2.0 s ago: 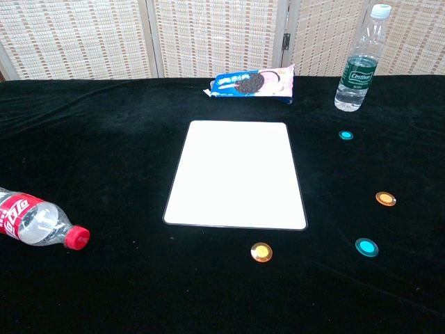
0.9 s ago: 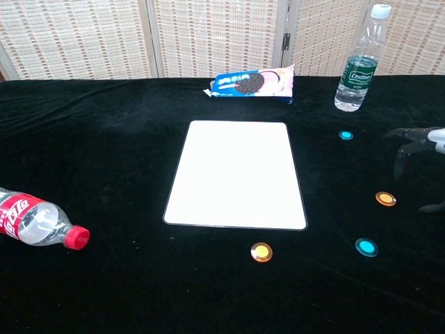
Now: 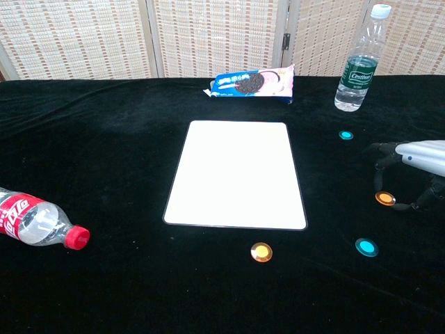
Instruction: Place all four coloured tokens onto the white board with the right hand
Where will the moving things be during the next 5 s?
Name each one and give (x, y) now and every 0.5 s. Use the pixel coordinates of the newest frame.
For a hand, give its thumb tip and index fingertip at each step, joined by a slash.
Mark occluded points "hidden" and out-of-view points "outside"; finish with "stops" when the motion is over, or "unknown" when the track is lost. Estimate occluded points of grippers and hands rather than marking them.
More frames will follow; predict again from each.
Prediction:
orange round token: (385, 198) (385, 197) (319, 180) (258, 187) (237, 195) (237, 195) (237, 195) (237, 195) hidden (237, 195) (237, 195)
orange round token: (261, 252) (261, 252) (261, 252) (261, 252) (261, 252) (261, 252) (261, 252) (261, 252) (259, 250) (261, 219) (264, 185)
five-fingered robot hand: (393, 207)/(378, 191) (391, 205)/(378, 189) (326, 189)/(312, 173) (265, 196)/(253, 181) (262, 208)/(234, 181) (296, 241)/(269, 221) (286, 260)/(259, 241) (275, 262)/(249, 246) (268, 259)/(246, 248) (269, 229)/(250, 215) (270, 194)/(255, 182)

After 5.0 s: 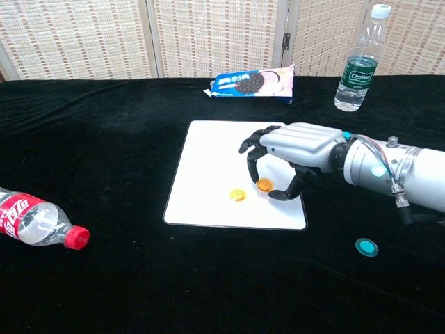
orange round token: (264, 185) (263, 190) (261, 195) stops
teal round token: (366, 247) (366, 247) (366, 247) (366, 247) (366, 247) (366, 247) (366, 247) (367, 248) (354, 205) (288, 166) (245, 158)
five-fingered robot hand: (270, 194)/(255, 182) (268, 199)/(253, 186) (274, 195)/(247, 172) (359, 202)/(341, 186) (393, 252)/(364, 230) (386, 257)/(354, 232) (378, 258)/(349, 234) (375, 257)/(356, 241) (361, 215)/(343, 199) (294, 174)/(280, 161) (250, 165)/(238, 153)

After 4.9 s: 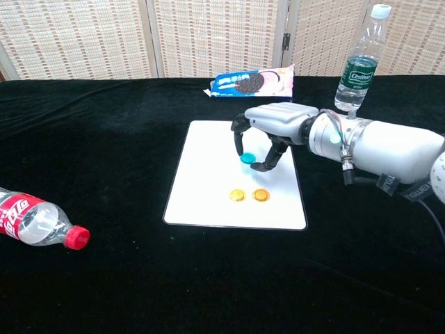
teal round token: (248, 158) (236, 157) (236, 164) stops
teal round token: hidden hidden (346, 135) (346, 135) (346, 135) (344, 135) (336, 134) (306, 144) (266, 161) (260, 161) (258, 164)
five-fingered robot hand: (252, 166)/(241, 154) (241, 161)/(227, 148) (284, 134)/(266, 111) (341, 125)/(329, 108) (350, 139)/(342, 129) (348, 141)/(342, 131) (341, 139)/(333, 129) (311, 150)/(301, 139) (273, 167)/(261, 156) (266, 167)/(254, 156) (275, 150)/(255, 128)

